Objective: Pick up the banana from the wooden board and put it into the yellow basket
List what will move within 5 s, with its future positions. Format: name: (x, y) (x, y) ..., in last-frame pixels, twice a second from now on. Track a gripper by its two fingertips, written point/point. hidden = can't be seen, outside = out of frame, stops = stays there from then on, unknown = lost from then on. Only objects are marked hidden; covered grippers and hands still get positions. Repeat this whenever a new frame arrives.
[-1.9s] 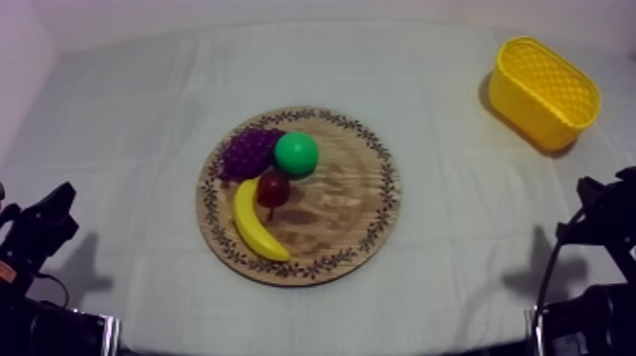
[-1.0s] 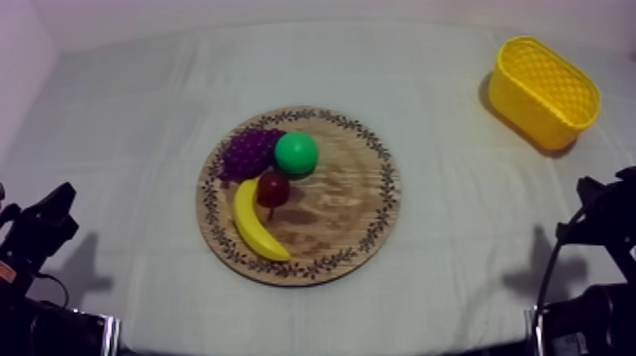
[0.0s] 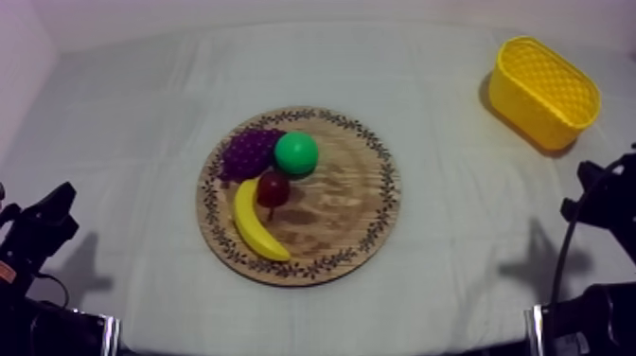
robot's right gripper: (582, 167)/(583, 167) (588, 73)/(588, 73) outside outside (362, 48)/(363, 48) (305, 109)/(308, 108) (260, 152)/(293, 139) (229, 189)/(297, 156) (213, 215)/(277, 177) (212, 228)/(272, 191) (219, 235)/(277, 198)

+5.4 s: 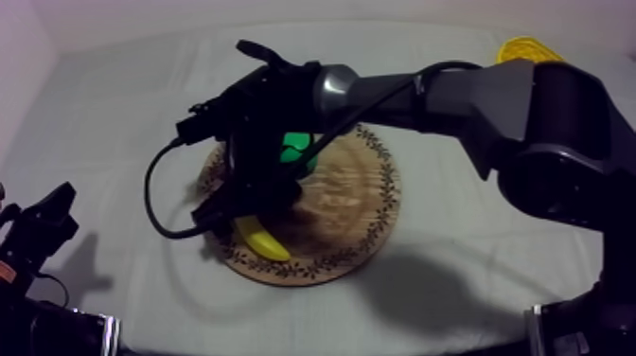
yellow banana: (253, 224) (253, 224) (251, 219) (275, 162) (405, 75) (509, 52) (528, 62) (537, 76) (538, 87) stops
robot's right gripper: (227, 238)/(276, 204) (235, 239)/(266, 216) (240, 238)/(260, 221) (248, 201)/(272, 181) (379, 91)/(404, 83) (489, 51)/(511, 54) (519, 54)/(538, 60) (528, 58)/(551, 68) (531, 57)/(569, 73) (578, 45)/(609, 62) (617, 85)/(625, 89)

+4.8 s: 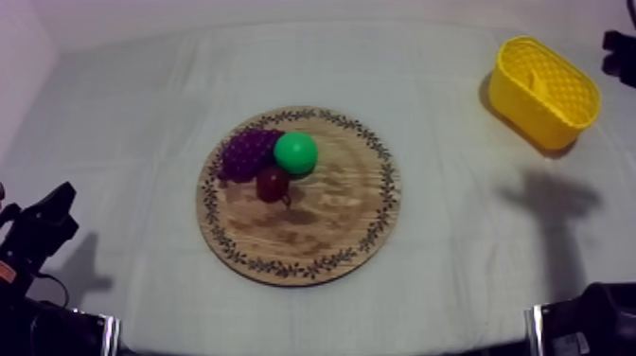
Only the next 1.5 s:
robot's right gripper: (603, 62)/(622, 72) (608, 139)/(609, 139) (583, 185)/(583, 185) (585, 182)/(586, 182)

